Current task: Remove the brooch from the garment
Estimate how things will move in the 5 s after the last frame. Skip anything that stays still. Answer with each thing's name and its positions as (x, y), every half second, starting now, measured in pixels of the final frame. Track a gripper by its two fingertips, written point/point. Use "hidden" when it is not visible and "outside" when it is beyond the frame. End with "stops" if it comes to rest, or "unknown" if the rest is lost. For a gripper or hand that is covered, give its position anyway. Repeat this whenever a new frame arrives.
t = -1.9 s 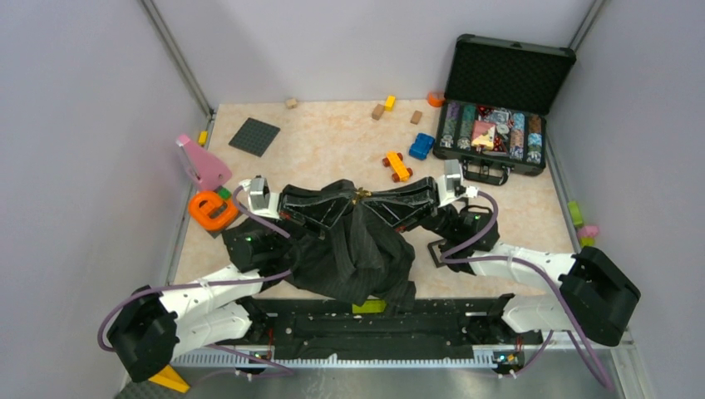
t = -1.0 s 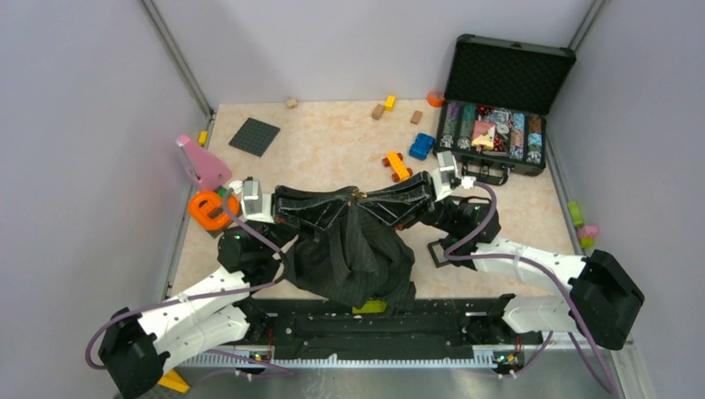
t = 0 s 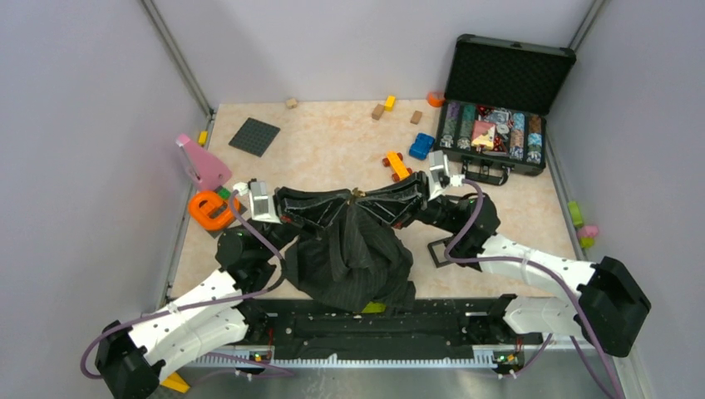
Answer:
gold brooch: (356, 194) (354, 214) (357, 226) (361, 236) (362, 235) (358, 236) (358, 231) (357, 226) stops
robot's left gripper: (352, 192)/(352, 192) (350, 204)/(358, 221) (357, 222)/(359, 232) (360, 232)/(360, 232) (363, 232)/(363, 232) (358, 232)/(358, 232) (350, 225)/(350, 225) stops
robot's right gripper: (355, 198)/(355, 197) (356, 219)/(356, 218) (362, 231)/(362, 230) (364, 236)/(364, 235) (365, 237)/(364, 236) (362, 234)/(362, 228) (366, 237)/(366, 219) (365, 227)/(366, 211) (360, 228)/(359, 215) (358, 228)/(357, 218) (356, 227)/(356, 223)

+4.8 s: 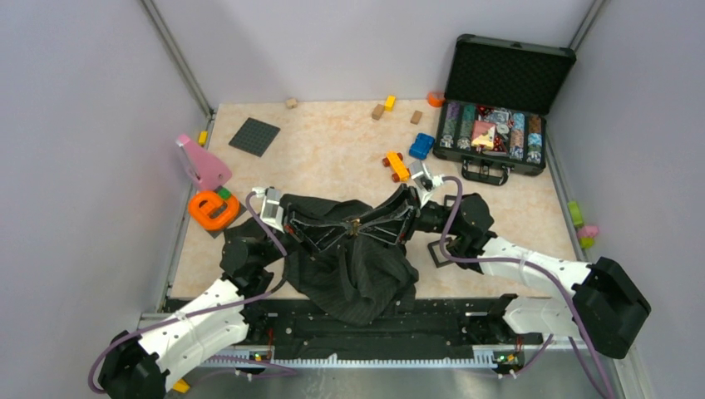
gold brooch: (355, 225) (355, 225) (354, 225) (355, 226) (357, 227) (361, 228) (359, 226) (354, 222) (351, 222) (328, 200) (315, 183)
robot's left gripper: (352, 223)/(352, 223) (352, 225)/(352, 225) (352, 226)/(352, 226) (353, 226)/(353, 226) (355, 227)/(355, 227) (359, 227)/(359, 227) (355, 222)/(355, 222) (351, 219)/(351, 219) (347, 219)/(347, 219) (330, 209)/(330, 209) (309, 181)/(309, 181)
robot's right gripper: (356, 227)/(356, 220) (355, 226)/(355, 225) (353, 227)/(353, 226) (354, 229)/(353, 228) (354, 232)/(354, 229) (354, 236)/(353, 229) (357, 244)/(354, 219) (370, 247)/(375, 226) (369, 234)/(369, 234) (382, 223)/(382, 222) (346, 191)/(351, 186)

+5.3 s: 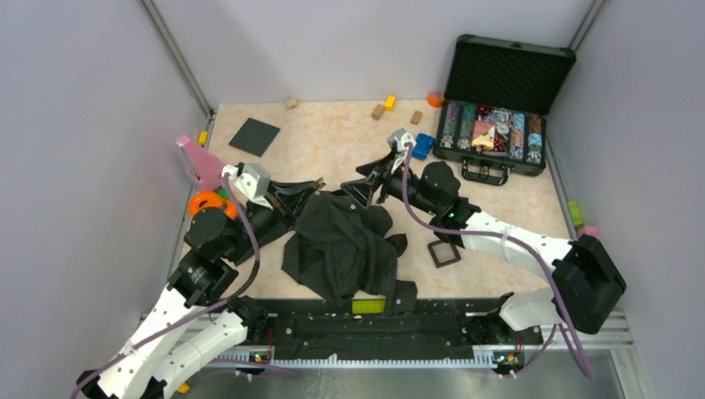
gold brooch: (319, 183) (350, 196) (361, 201) (364, 203) (365, 203) (365, 205) (366, 207) (367, 211) (368, 216) (368, 215) (369, 222)
robot's left gripper: (318, 182)/(318, 182) (354, 192)/(354, 192) (360, 194)/(360, 194) (361, 196)/(361, 196) (361, 197)/(361, 197) (362, 201)/(362, 201) (365, 204)/(365, 204) (366, 207)/(366, 207) (367, 209)/(367, 209) (365, 207)/(365, 207) (369, 216)/(369, 216)
robot's right gripper: (342, 184)/(355, 169) (360, 215)/(367, 194) (361, 216)/(367, 194) (362, 220)/(364, 198) (361, 220)/(363, 198) (362, 214)/(364, 197) (362, 214)/(363, 202) (363, 215)/(363, 207) (366, 222)/(365, 207) (376, 231)/(382, 205) (392, 235)/(400, 227)

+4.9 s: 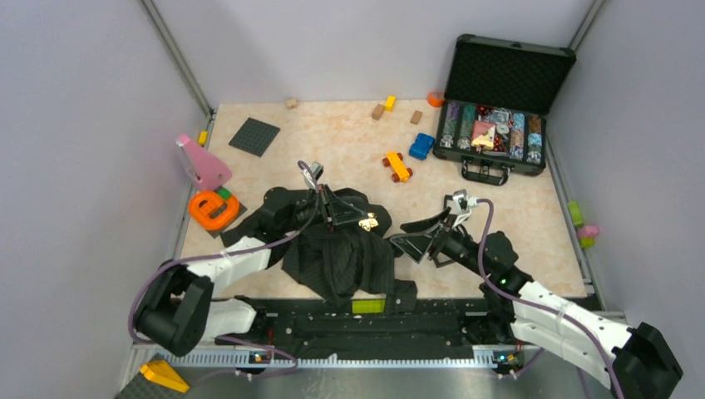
gold brooch: (368, 222) (372, 224) (374, 226) (375, 227) (375, 226) (375, 226) (375, 226) (376, 226) (376, 228) (377, 232) (377, 235)
robot's left gripper: (368, 214)/(368, 214) (372, 218)/(372, 218) (373, 216)/(373, 216) (375, 218)/(375, 218) (375, 217)/(375, 217) (375, 218)/(375, 218) (376, 217)/(376, 217) (376, 218)/(376, 218) (376, 220)/(376, 220) (378, 224)/(378, 224) (377, 228)/(377, 228)
robot's right gripper: (392, 235)/(401, 225) (390, 231)/(394, 230) (389, 227)/(393, 225) (381, 222)/(384, 219) (380, 224)/(382, 222) (377, 222)/(379, 220) (378, 222)/(379, 221) (376, 223)/(377, 222) (376, 225)/(377, 224) (379, 228)/(379, 228) (380, 233)/(380, 232)

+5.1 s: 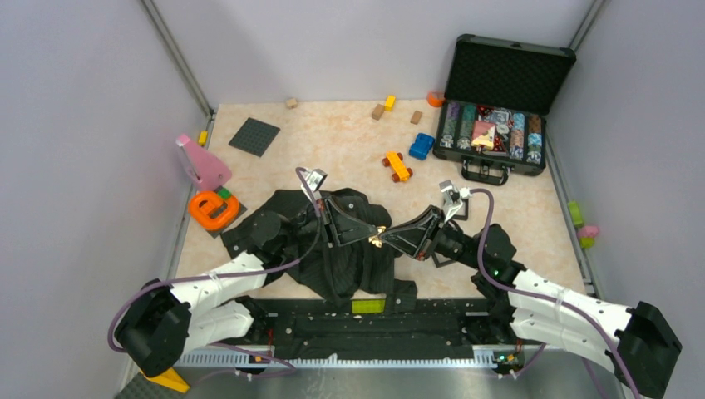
gold brooch: (377, 236) (377, 231) (377, 231) (377, 231) (377, 232) (401, 227) (439, 227) (461, 236) (475, 240) (492, 238) (494, 237)
dark pinstriped garment: (328, 242) (328, 242) (328, 242) (328, 242) (328, 242) (328, 242) (328, 242) (316, 227) (300, 209) (293, 201) (293, 201)
robot's left gripper: (377, 228)/(377, 228) (375, 224)/(375, 224) (374, 224)/(374, 224) (376, 224)/(376, 224) (378, 225)/(378, 225) (371, 223)/(381, 226) (372, 270)/(391, 282) (349, 252)/(366, 249) (371, 207)/(395, 215) (410, 248)/(427, 275) (426, 244)/(440, 272)
robot's right gripper: (380, 233)/(380, 231) (381, 235)/(382, 233) (391, 233)/(392, 228) (384, 235)/(386, 231) (385, 231)/(385, 230) (398, 225)/(399, 225) (455, 229)/(456, 229) (467, 240)/(468, 240) (476, 249)/(477, 250) (498, 240)/(498, 241) (499, 240)/(500, 241)

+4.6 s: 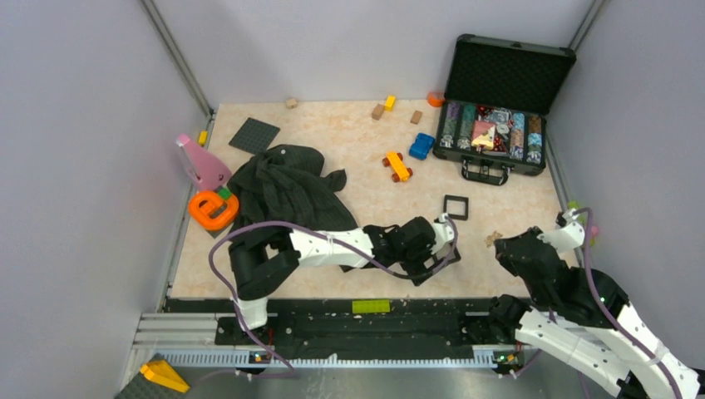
gold brooch: (493, 238) (494, 237) (494, 236) (494, 236) (495, 236) (493, 237) (477, 240) (436, 253) (399, 266) stops
black square frame box: (444, 252) (444, 252) (444, 252) (444, 252) (444, 252) (441, 249) (422, 228) (396, 228) (373, 227) (384, 224) (389, 223)
robot's left gripper: (410, 247)/(427, 274) (427, 244)/(440, 272) (431, 241)/(444, 269) (430, 241)/(443, 268) (431, 243)/(443, 267) (433, 245)/(443, 265) (414, 226)/(427, 244) (361, 223)/(379, 233) (356, 228)/(374, 235) (369, 227)/(384, 230) (376, 227)/(389, 228)
robot's right gripper: (498, 240)/(499, 241) (499, 240)/(500, 241) (499, 238)/(500, 239) (500, 238)/(501, 239) (501, 238)/(501, 239) (502, 239)/(502, 240) (489, 240)/(490, 241) (421, 264)/(422, 264) (405, 261)/(410, 261) (389, 246)/(413, 235) (382, 245)/(405, 227)

